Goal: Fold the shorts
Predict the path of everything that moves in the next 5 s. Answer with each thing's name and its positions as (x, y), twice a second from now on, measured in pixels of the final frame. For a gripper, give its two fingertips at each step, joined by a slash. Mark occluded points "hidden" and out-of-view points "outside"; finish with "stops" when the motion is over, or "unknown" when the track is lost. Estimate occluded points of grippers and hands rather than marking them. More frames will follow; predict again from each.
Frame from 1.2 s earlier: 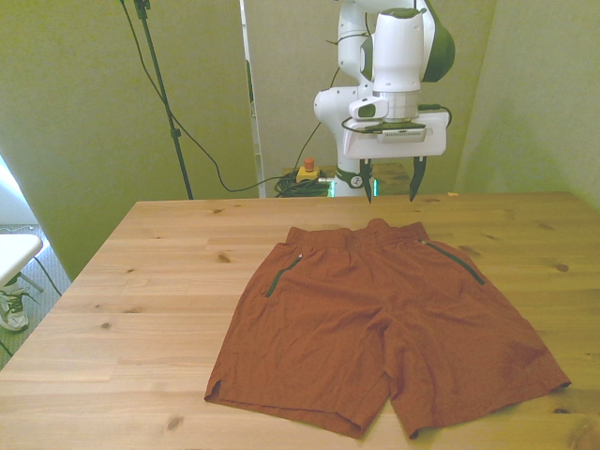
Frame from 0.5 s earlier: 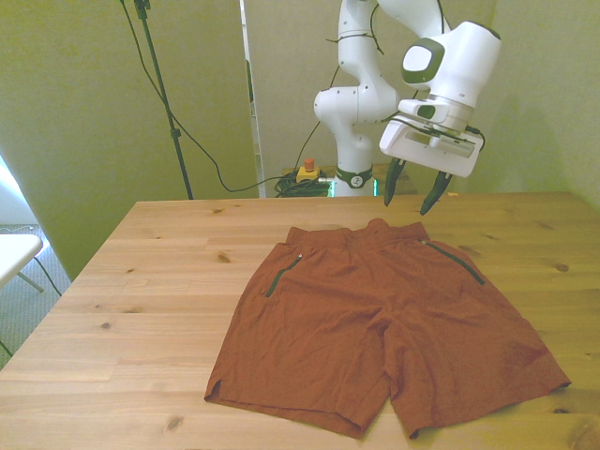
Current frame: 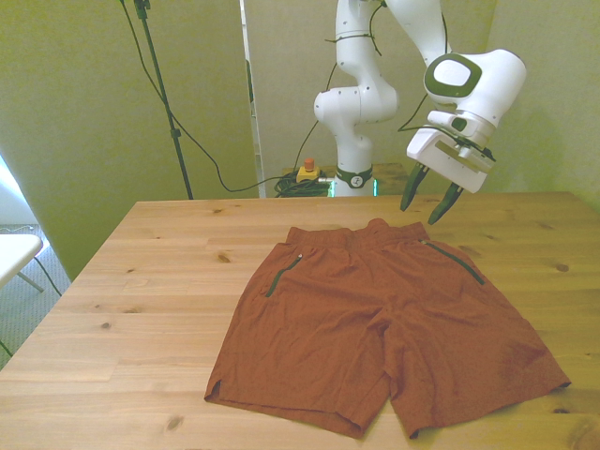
rust-orange shorts: (380, 329) (380, 329) (380, 329) (380, 329) (380, 329) (376, 324) (358, 318) (340, 322) (339, 326) (342, 331) (342, 331)
gripper: (404, 207)/(430, 219) (401, 212)/(424, 224) (392, 219)/(414, 230) (402, 226)/(414, 231) (410, 229)/(412, 230) (409, 204)/(409, 204) (336, 188)/(336, 188) (295, 225)/(295, 225) (293, 228)/(303, 232) (312, 184)/(338, 196) (403, 225)/(424, 239)

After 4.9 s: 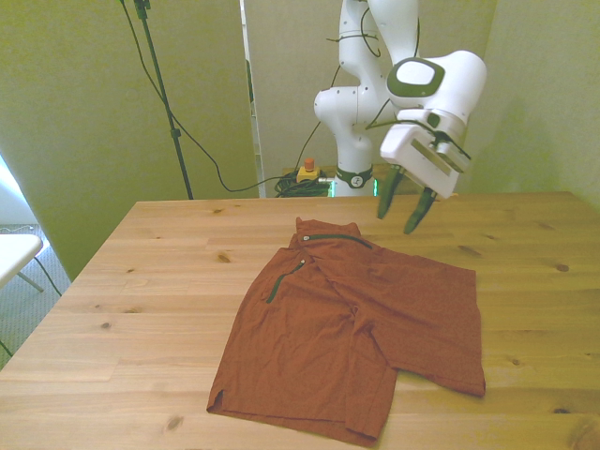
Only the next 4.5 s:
rust-orange shorts: (342, 331) (342, 331) (342, 331) (342, 331) (342, 331) (342, 331) (341, 331) (336, 331) (322, 337) (306, 341)
gripper: (382, 215)/(406, 229) (447, 253)/(460, 262) (443, 262)/(457, 272) (434, 273)/(450, 283) (441, 279)/(451, 285) (445, 283)/(447, 284) (443, 275)/(443, 275) (393, 254)/(393, 254) (343, 265)/(343, 265) (261, 285)/(261, 285)

